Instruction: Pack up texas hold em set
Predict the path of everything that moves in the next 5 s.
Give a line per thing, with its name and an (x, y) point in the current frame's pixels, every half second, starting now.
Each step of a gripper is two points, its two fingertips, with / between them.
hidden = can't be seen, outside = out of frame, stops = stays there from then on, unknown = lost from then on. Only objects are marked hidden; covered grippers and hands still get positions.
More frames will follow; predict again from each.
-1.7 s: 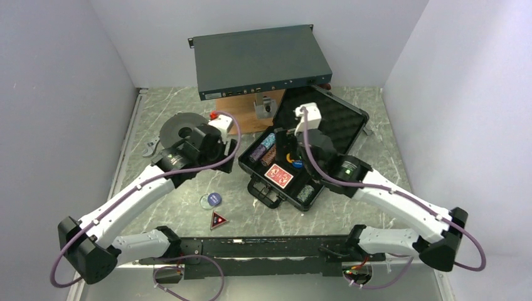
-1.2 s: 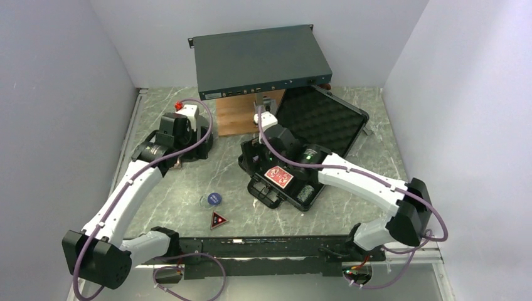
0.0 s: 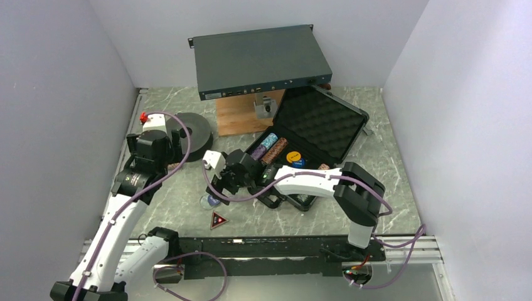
blue round blind button: (214, 199) (214, 199) (214, 199) (214, 199) (214, 199) (214, 199) (214, 199) (215, 198) (215, 190) (223, 184) (231, 175)
robot's right gripper: (213, 197)/(222, 174) (219, 210)/(219, 186) (216, 210)/(214, 188) (217, 206)/(216, 187) (216, 211)/(214, 193) (214, 210)/(211, 193) (214, 207)/(213, 196) (216, 205)/(215, 194) (216, 198)/(215, 185) (222, 194)/(223, 181) (226, 183)/(230, 171)

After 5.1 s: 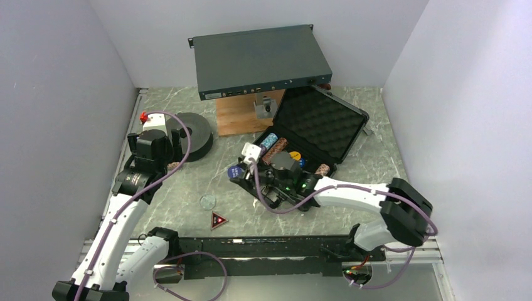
blue round blind button: (234, 172) (255, 155) hidden hidden hidden hidden hidden hidden hidden (288, 158) (288, 158)
robot's right gripper: (231, 178)/(236, 166) (254, 159)/(263, 151) (279, 150)/(290, 148) (287, 153)/(299, 152) (286, 156)/(297, 155) (284, 156)/(297, 155) (280, 156)/(297, 154) (272, 155)/(289, 150) (247, 171)/(264, 156) (232, 196)/(244, 175) (223, 209)/(233, 186)

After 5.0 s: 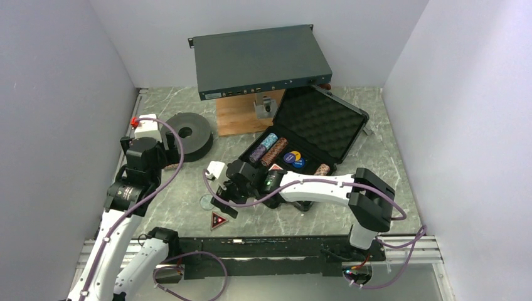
robot's left gripper: (142, 150)/(170, 146) (142, 150)/(170, 146) (139, 151)/(167, 146) (113, 161)/(142, 148) (106, 167)/(134, 150) (106, 166)/(134, 149) (107, 166)/(135, 149) (109, 165)/(137, 149) stops
robot's right gripper: (222, 210)/(232, 187) (211, 201)/(224, 179) (216, 218)/(226, 195) (212, 228)/(224, 205) (212, 230)/(223, 207) (211, 233)/(222, 212) (212, 229)/(220, 214) (213, 229)/(220, 214) (222, 225)/(227, 210) (230, 217)/(240, 196) (231, 219)/(243, 200)

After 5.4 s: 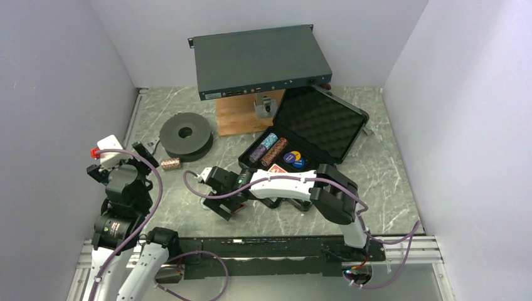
red and black triangular marker: (237, 207) (237, 207) hidden hidden hidden hidden hidden hidden (279, 170) stops
robot's right gripper: (224, 215)/(237, 196) (227, 214)/(239, 196) (229, 217)/(240, 200) (231, 214)/(240, 201) (232, 214)/(240, 201) (231, 209)/(240, 196) (240, 189)/(251, 178) (263, 173)/(276, 166) (276, 172)/(291, 169) (274, 171)/(289, 171) (274, 172)/(289, 174)

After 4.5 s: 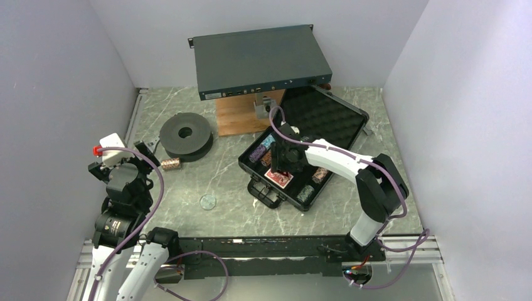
robot's left gripper: (114, 161)/(142, 147) (114, 161)/(143, 147) (114, 161)/(143, 147) (115, 160)/(143, 147) (115, 160)/(143, 147) (115, 160)/(143, 147) (115, 160)/(143, 147) (115, 160)/(144, 147) (156, 153)/(182, 151) (191, 182)/(212, 183) (195, 200)/(215, 198)
robot's right gripper: (274, 171)/(289, 171) (274, 172)/(289, 175) (273, 174)/(288, 177) (269, 172)/(287, 176) (268, 171)/(286, 175) (271, 157)/(294, 159) (265, 146)/(290, 144) (244, 141)/(266, 135) (246, 144)/(269, 136) (271, 126)/(297, 124) (278, 125)/(304, 124)

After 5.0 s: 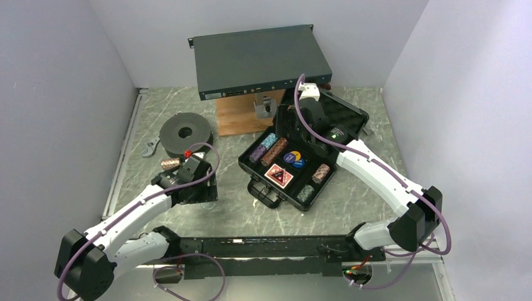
robot's left gripper: (195, 200)/(215, 198) (198, 203)/(217, 201) (198, 204)/(216, 203) (201, 203)/(216, 202) (204, 202)/(218, 201) (213, 195)/(227, 196) (220, 191)/(234, 192) (234, 178)/(248, 181) (249, 165)/(263, 168) (264, 160)/(278, 164) (276, 156)/(289, 161)
robot's right gripper: (278, 125)/(304, 124) (276, 126)/(302, 125) (275, 128)/(300, 127) (274, 129)/(299, 127) (274, 129)/(299, 127) (273, 131)/(298, 129) (275, 131)/(300, 130) (285, 124)/(311, 124) (303, 115)/(331, 118) (310, 116)/(338, 120) (316, 116)/(344, 121)

